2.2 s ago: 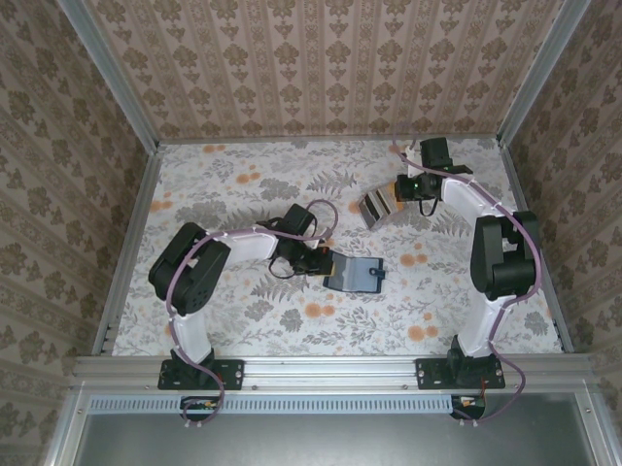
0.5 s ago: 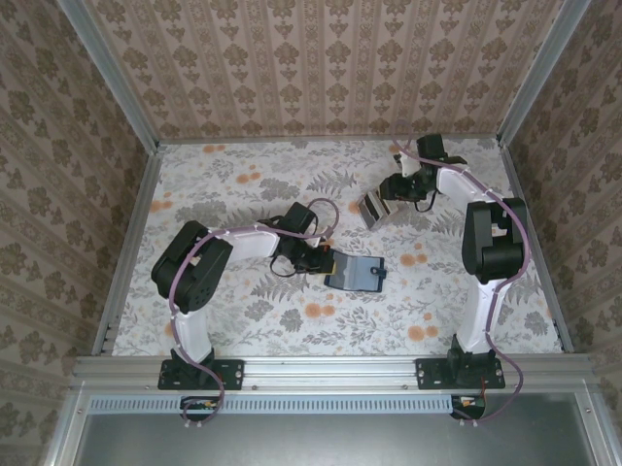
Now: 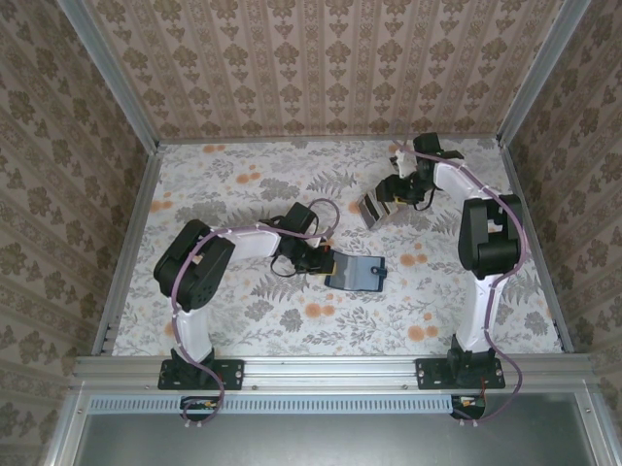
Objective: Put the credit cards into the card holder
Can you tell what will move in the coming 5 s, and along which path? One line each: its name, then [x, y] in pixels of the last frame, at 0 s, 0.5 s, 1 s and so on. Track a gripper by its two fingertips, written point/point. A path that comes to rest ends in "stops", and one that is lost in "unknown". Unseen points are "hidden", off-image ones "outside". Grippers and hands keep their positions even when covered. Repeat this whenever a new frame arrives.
robot's right gripper: [377, 199]/[391, 201] [378, 201]/[388, 202] [379, 201]/[388, 203] [383, 199]/[389, 201] [383, 199]/[390, 201] [386, 198]/[391, 199] [385, 197]/[393, 200] [379, 198]/[389, 200] [376, 198]/[383, 200] [381, 197]/[383, 198] [391, 198]/[391, 198]

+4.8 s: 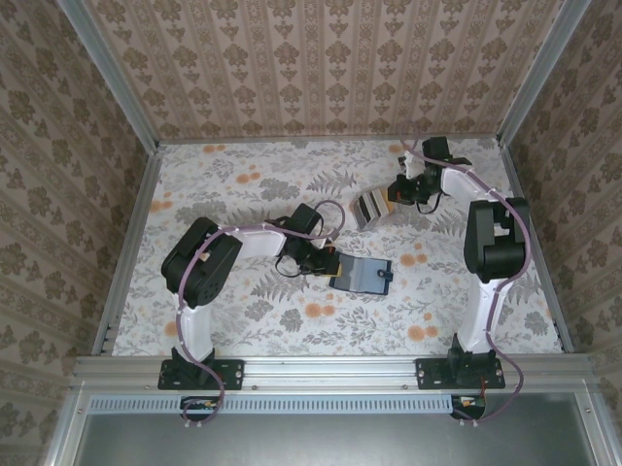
robot's right gripper: [388, 198]/[388, 199] [395, 195]/[396, 195] [401, 190]/[402, 190] [394, 197]/[395, 197] [392, 197]/[393, 197] [392, 197]/[392, 197] [396, 199]/[397, 199] [390, 203]/[390, 203] [388, 202]/[390, 202] [392, 201]/[392, 201] [407, 189]/[407, 189]

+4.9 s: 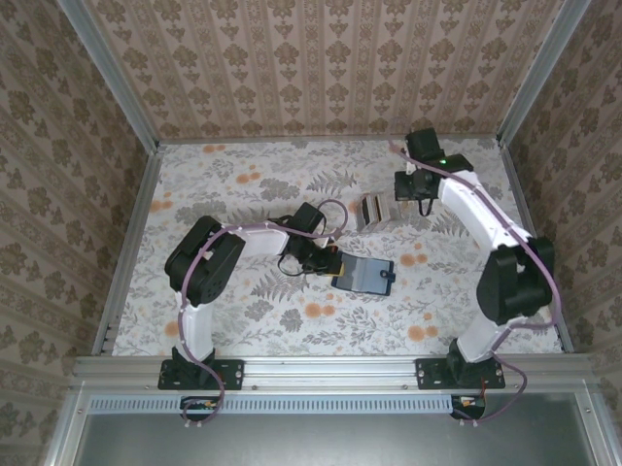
orange credit card: [401, 194] [383, 254] [375, 274] [372, 275] [369, 275] [364, 272] [360, 269] [356, 270] [351, 270] [348, 268] [343, 269]
robot's left gripper: [340, 274]/[340, 274] [340, 274]/[341, 274] [341, 274]/[345, 273] [339, 274]/[343, 273] [336, 273]/[338, 273] [327, 270]/[332, 270] [325, 270]/[325, 270] stops
robot's right gripper: [405, 191]/[406, 191] [390, 247]/[391, 247] [379, 276]/[379, 276] [380, 272]/[381, 272] [377, 274]/[377, 274] [373, 270]/[373, 270] [368, 269]/[368, 269] [368, 265]/[368, 265] [358, 270]/[358, 270] [357, 265]/[358, 265] [349, 269]/[349, 269]

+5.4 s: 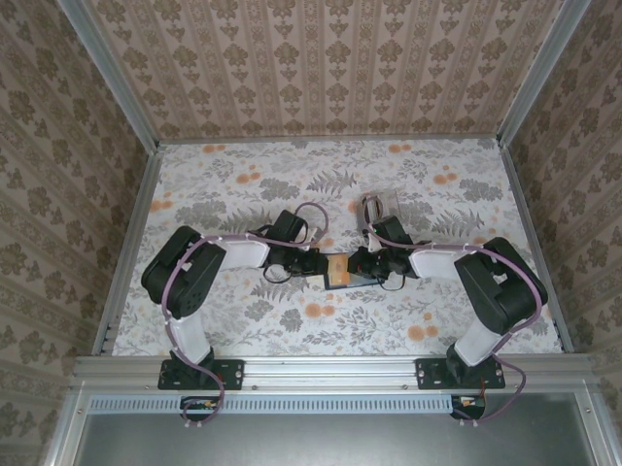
robot's right gripper: [347, 269]/[349, 270] [354, 268]/[367, 269] [360, 277]/[375, 277] [363, 272]/[381, 272] [368, 272]/[382, 272] [353, 273]/[363, 274] [370, 267]/[384, 268] [370, 276]/[381, 278] [366, 275]/[371, 276] [361, 272]/[369, 274] [361, 282]/[367, 282]

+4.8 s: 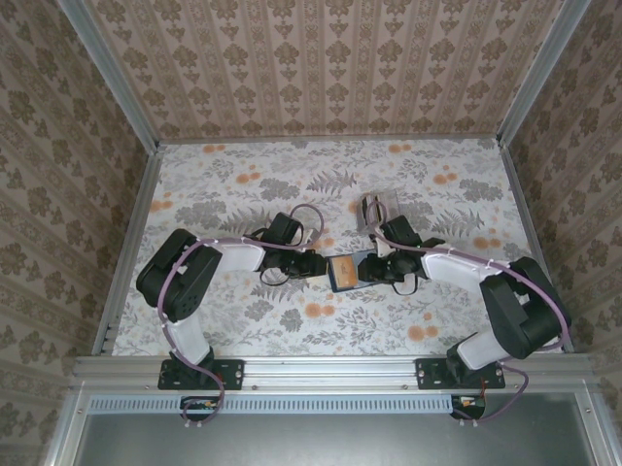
robot's left gripper: [321, 273]/[326, 272] [315, 271]/[321, 269] [308, 262]/[318, 260] [333, 265]/[344, 262] [350, 277]/[360, 276] [359, 275]/[368, 273] [356, 277]/[363, 276] [361, 275]/[369, 273] [365, 277]/[366, 277] [359, 281]/[359, 281] [360, 280]/[360, 280]
robot's right gripper: [359, 276]/[367, 277] [365, 281]/[365, 281] [363, 280]/[363, 280] [357, 271]/[369, 269] [404, 261]/[422, 266] [407, 252]/[424, 258] [408, 250]/[424, 255] [408, 249]/[424, 254] [409, 250]/[424, 255] [395, 262]/[409, 266] [373, 274]/[384, 281]

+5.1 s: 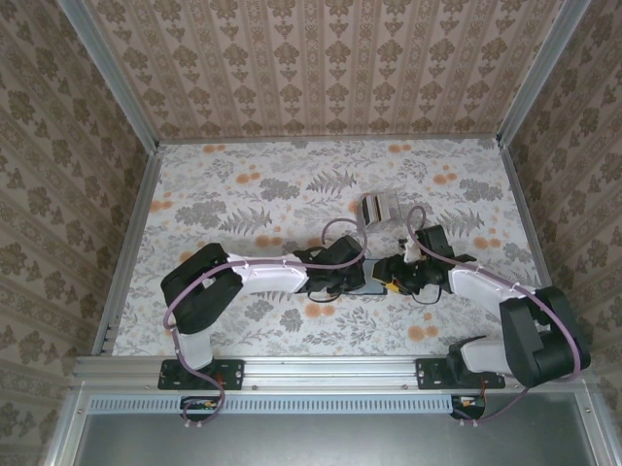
blue card holder: [356, 277] [355, 278] [351, 279] [350, 280] [350, 281] [349, 282] [347, 282] stops
robot's left gripper: [359, 281]/[359, 281] [357, 283]/[357, 282] [356, 283]/[356, 283] [351, 283]/[351, 283] [342, 288]/[343, 288] [334, 295]/[338, 293] [325, 293]/[329, 290] [285, 282]/[290, 279] [282, 288]/[288, 285] [282, 286]/[288, 282] [281, 283]/[287, 279]
robot's right gripper: [371, 276]/[382, 283] [370, 279]/[380, 287] [364, 279]/[373, 287] [363, 281]/[368, 285] [360, 281]/[360, 282] [350, 276]/[356, 281] [344, 284]/[350, 286] [346, 287]/[351, 288] [345, 294]/[350, 294] [335, 296]/[345, 294] [315, 297]/[330, 291]

